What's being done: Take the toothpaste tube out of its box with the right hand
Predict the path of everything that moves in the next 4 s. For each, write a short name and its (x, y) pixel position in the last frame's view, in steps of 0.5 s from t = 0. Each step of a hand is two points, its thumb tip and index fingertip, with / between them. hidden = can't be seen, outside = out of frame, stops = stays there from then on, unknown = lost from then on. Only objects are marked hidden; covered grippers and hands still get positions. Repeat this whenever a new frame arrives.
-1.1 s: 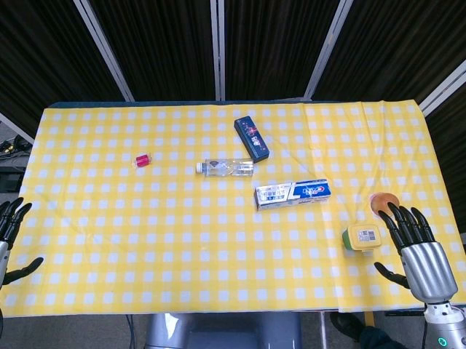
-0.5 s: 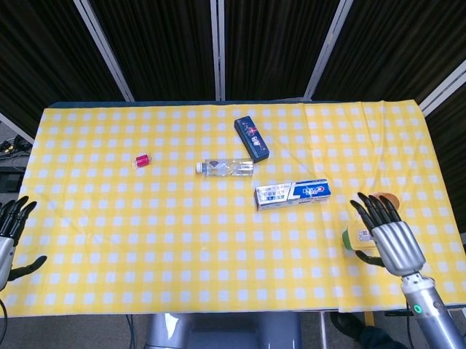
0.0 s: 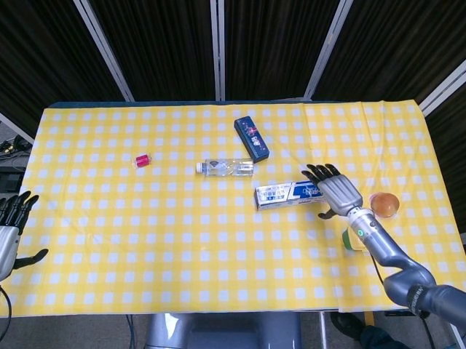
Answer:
blue and white toothpaste box: (293, 195) (293, 195) (294, 194) (294, 189) (282, 180) (275, 165) (289, 160) (285, 192) (275, 204)
toothpaste tube: hidden hidden hidden hidden hidden (217, 221) (206, 266) (216, 269) (216, 269)
right robot hand: (319, 215)/(302, 172) (301, 205)/(287, 172) (302, 202)/(292, 179) (302, 197)/(291, 174) (293, 187)/(270, 174) (287, 173)/(255, 170) (298, 171)/(275, 159) (298, 197)/(280, 172) (316, 212)/(295, 172)

